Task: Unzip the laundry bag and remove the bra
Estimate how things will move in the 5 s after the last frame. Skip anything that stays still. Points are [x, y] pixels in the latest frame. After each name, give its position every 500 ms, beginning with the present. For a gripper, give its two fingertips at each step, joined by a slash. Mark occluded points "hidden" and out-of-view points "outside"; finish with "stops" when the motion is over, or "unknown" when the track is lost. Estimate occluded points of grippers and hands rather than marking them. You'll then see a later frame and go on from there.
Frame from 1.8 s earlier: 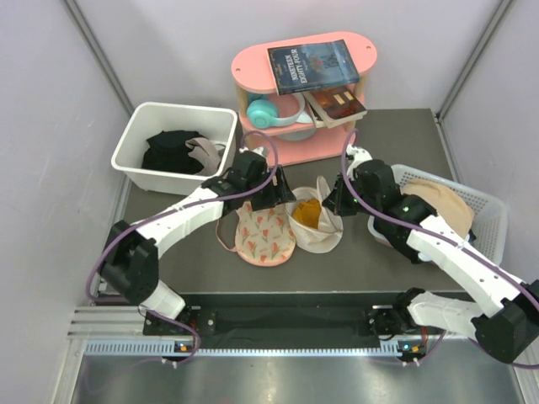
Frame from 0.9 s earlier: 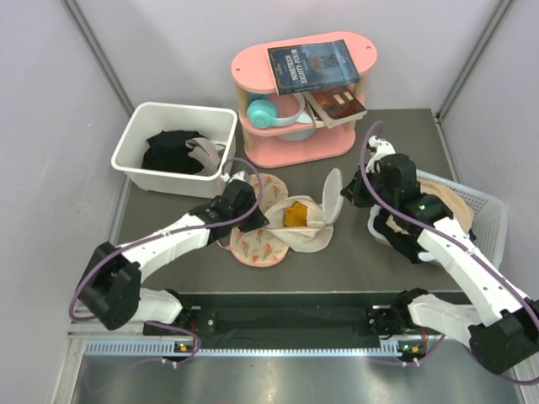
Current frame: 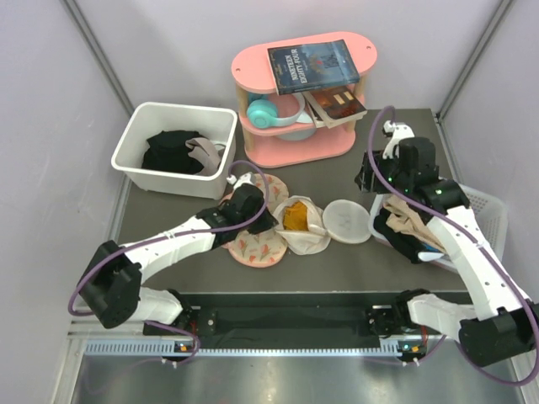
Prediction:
white mesh laundry bag: [320, 224] [320, 224] [320, 225] [319, 225] [318, 225] [319, 223] [318, 218] [314, 213] [312, 214] stops
mustard yellow bra: [296, 218] [296, 218] [296, 218] [296, 219] [297, 219] [299, 215] [304, 211] [307, 208] [310, 217] [313, 230] [290, 195]
robot's left gripper: [276, 222]/[276, 222] [282, 194]/[301, 192] [283, 215]/[304, 218] [283, 220]/[304, 224] [293, 225]/[293, 225] [295, 217]/[295, 217] [295, 204]/[295, 204] [296, 196]/[296, 196] [292, 222]/[292, 222] [299, 223]/[299, 223] [311, 209]/[311, 209]
robot's right gripper: [357, 179]/[377, 177] [338, 210]/[353, 210] [330, 222]/[344, 222] [327, 231]/[341, 231] [328, 238]/[342, 238] stops

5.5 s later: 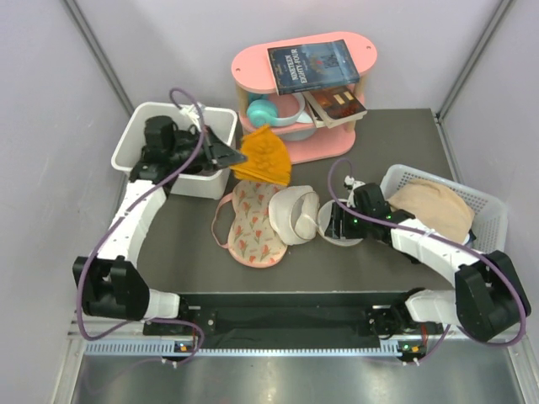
white mesh laundry bag: [312, 217] [312, 217] [312, 217] [312, 217] [312, 217] [312, 217] [312, 217] [313, 217] [303, 217] [295, 215] [295, 215]
mustard yellow bra: [264, 158] [199, 119] [188, 130] [181, 145] [171, 151] stops
robot's left gripper: [248, 158]/[248, 158] [187, 122]/[187, 122] [179, 131]/[179, 131] [172, 136]/[186, 128] [178, 137]/[206, 126] [237, 165]/[264, 164] [279, 201]/[302, 203] [288, 209]/[288, 209] [254, 204]/[254, 204] [244, 203]/[244, 203] [245, 203]/[245, 203]
robot's right gripper: [326, 233]/[341, 233] [327, 233]/[342, 232] [327, 233]/[342, 232] [328, 234]/[343, 233] [327, 230]/[342, 229] [329, 230]/[345, 230] [332, 228]/[349, 227] [335, 222]/[352, 221] [332, 212]/[348, 210] [339, 223]/[351, 221] [346, 228]/[350, 228]

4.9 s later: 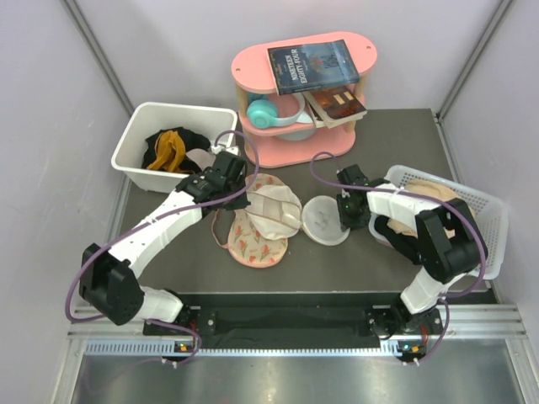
white mesh laundry bag: [295, 215] [299, 216] [332, 200] [355, 198] [341, 208] [334, 216] [326, 220] [323, 219] stops
robot's left gripper: [245, 203]/[245, 203] [250, 203]/[250, 203] [290, 190]/[290, 190] [302, 208]/[302, 208] [306, 213]/[306, 213] [304, 219]/[304, 219] [295, 223]/[310, 220] [263, 225]/[289, 218] [226, 212]/[255, 206] [186, 199]/[216, 187] [173, 185]/[204, 172]
robot's right gripper: [344, 229]/[351, 228] [354, 217]/[354, 217] [392, 169]/[392, 169] [414, 169]/[414, 169] [378, 174]/[378, 174] [343, 204]/[343, 204] [314, 218]/[314, 218] [302, 221]/[311, 220] [290, 207]/[314, 202] [348, 184]/[374, 184] [376, 178]/[405, 181]

